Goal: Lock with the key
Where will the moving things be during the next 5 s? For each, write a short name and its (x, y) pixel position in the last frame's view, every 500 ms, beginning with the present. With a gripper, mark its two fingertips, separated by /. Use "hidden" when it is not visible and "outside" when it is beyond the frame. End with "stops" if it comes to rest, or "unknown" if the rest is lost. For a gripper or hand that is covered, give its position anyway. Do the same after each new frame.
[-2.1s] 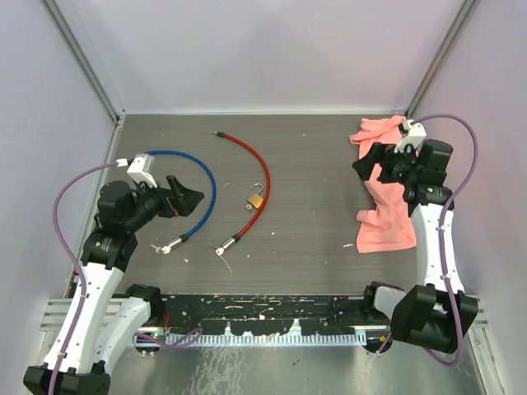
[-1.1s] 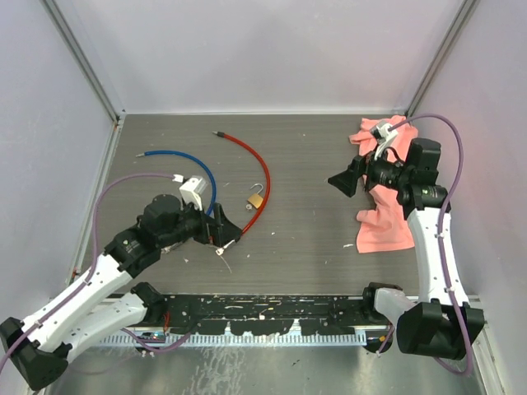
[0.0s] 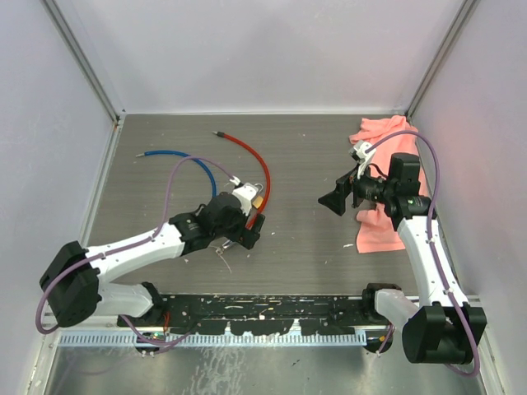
robot's left gripper: (234, 219)/(258, 234) (234, 221)/(256, 237) (233, 220)/(254, 235) (240, 220)/(256, 232) (246, 225)/(254, 232) (251, 227)/(252, 228) (256, 215)/(257, 215) (268, 215)/(269, 215) (273, 207)/(274, 208) (239, 221)/(259, 231) (244, 229)/(254, 237)
robot's right gripper: (319, 199)/(336, 182) (319, 200)/(336, 182) (319, 200)/(335, 183) (319, 200)/(335, 183) (318, 201)/(334, 183) (317, 201)/(333, 183) (314, 204)/(327, 186) (310, 204)/(317, 188) (302, 202)/(308, 190) (303, 199)/(315, 187) (306, 201)/(320, 189)

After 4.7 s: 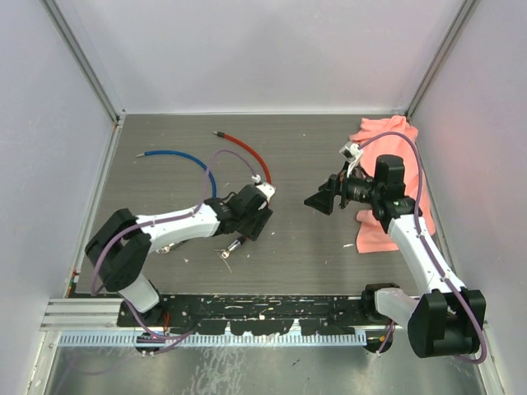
red cable lock: (268, 179) (269, 180) (272, 180) (285, 180) (294, 179) (297, 177) (299, 176) (296, 173) (297, 171) (301, 169) (303, 168)
robot's left gripper: (243, 222)/(257, 231) (246, 233)/(254, 238) (250, 232)/(252, 233) (265, 224)/(267, 225) (277, 224)/(278, 225) (284, 222)/(285, 222) (285, 218)/(285, 218) (287, 217)/(288, 218) (276, 216)/(285, 220) (244, 213)/(263, 227) (230, 215)/(252, 232)
robot's right gripper: (306, 201)/(319, 188) (306, 201)/(320, 189) (307, 202)/(320, 188) (305, 213)/(312, 195) (307, 218)/(312, 194) (306, 206)/(313, 187) (288, 196)/(296, 195) (284, 198)/(286, 199) (286, 194)/(287, 195) (293, 196)/(294, 196) (300, 199)/(301, 197)

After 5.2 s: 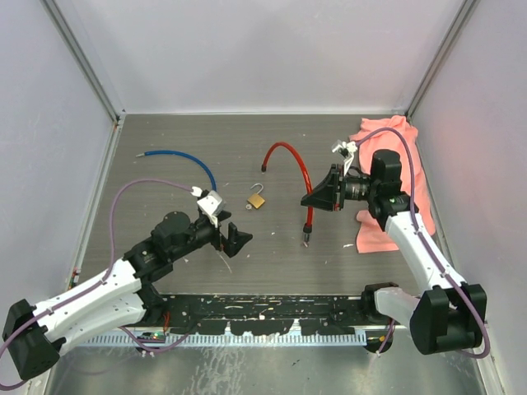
red cable lock: (303, 168) (301, 162) (299, 154) (298, 159) (295, 152) (285, 138) (273, 133) (268, 132) (269, 136) (273, 137) (280, 140)
robot's left gripper: (231, 214)/(252, 234) (228, 195)/(250, 217) (231, 173)/(253, 191) (246, 158)/(262, 175) (261, 163)/(262, 165) (268, 170)/(269, 169) (260, 173)/(260, 172) (253, 178)/(254, 178) (239, 184)/(241, 184) (239, 177)/(241, 178) (240, 169)/(243, 171)
robot's right gripper: (302, 201)/(302, 199) (304, 197)/(304, 195) (306, 189)/(307, 186) (304, 194)/(305, 191) (304, 193)/(304, 190) (301, 184)/(301, 181) (297, 182)/(298, 179) (299, 177)/(300, 175) (299, 184)/(300, 181) (301, 183)/(303, 181) (303, 185)/(306, 181)

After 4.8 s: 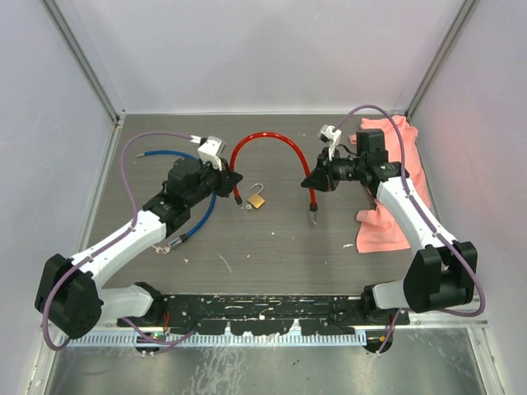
red cable lock: (276, 136) (288, 150) (292, 168) (292, 167) (299, 173) (302, 175) (304, 175) (308, 172) (313, 150) (292, 156) (289, 155)
robot's left gripper: (238, 174)/(241, 175) (244, 162)/(247, 163) (243, 163)/(246, 165) (240, 159)/(242, 161) (240, 164)/(243, 166) (240, 163)/(242, 166) (246, 161)/(248, 164) (247, 165)/(249, 167) (219, 152)/(241, 181) (247, 167)/(257, 195) (263, 183)/(264, 185)
robot's right gripper: (302, 184)/(304, 181) (305, 185)/(316, 173) (317, 185)/(322, 167) (322, 183)/(325, 183) (323, 178)/(326, 196) (329, 165)/(338, 175) (307, 178)/(317, 152) (298, 174)/(298, 172) (317, 153)/(317, 149) (305, 158)/(304, 153) (301, 161)/(300, 154)

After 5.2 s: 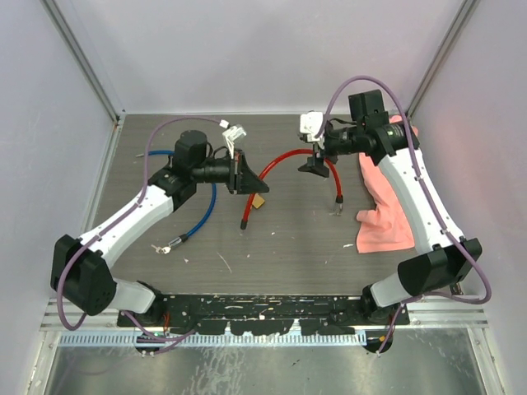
red cable lock: (288, 154) (288, 152) (289, 155) (290, 160) (295, 170) (302, 186) (309, 202) (307, 212) (303, 216) (296, 217) (277, 214)
robot's left gripper: (267, 186)/(268, 187) (273, 184)/(274, 183) (274, 189)/(274, 188) (274, 191)/(275, 190) (275, 193)/(275, 192) (275, 194)/(277, 190) (241, 185)/(252, 201) (238, 186)/(252, 213) (264, 174)/(274, 201) (275, 180)/(276, 183) (235, 164)/(237, 166)
robot's right gripper: (299, 169)/(300, 139) (292, 178)/(290, 143) (285, 187)/(281, 154) (275, 193)/(269, 165) (271, 187)/(267, 167) (271, 182)/(270, 178) (279, 199)/(278, 195) (277, 206)/(276, 202) (275, 212)/(274, 209) (275, 214)/(273, 210) (312, 186)/(315, 164)

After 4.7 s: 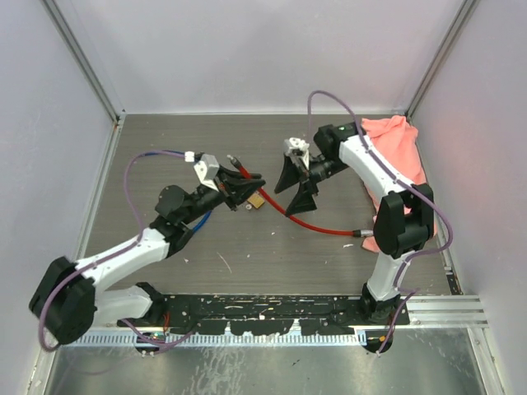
red cable lock: (291, 217) (265, 211) (262, 202) (260, 193) (262, 177) (259, 165) (253, 160) (253, 170) (258, 187) (283, 202) (297, 208)
robot's left gripper: (261, 175)/(262, 177) (231, 158)/(233, 159) (232, 157)/(234, 157) (233, 144)/(235, 144) (234, 128)/(237, 128) (230, 115)/(232, 114) (223, 116)/(225, 115) (225, 134)/(227, 133) (231, 160)/(232, 159) (244, 189)/(246, 190) (259, 207)/(260, 210)
robot's right gripper: (285, 213)/(276, 192) (308, 175)/(321, 157) (303, 185)/(314, 191) (302, 188)/(310, 204) (304, 193)/(312, 211) (298, 192)/(306, 209) (294, 170)/(297, 189) (283, 166)/(283, 180) (284, 157)/(284, 160) (288, 164)/(290, 162) (287, 181)/(288, 178)

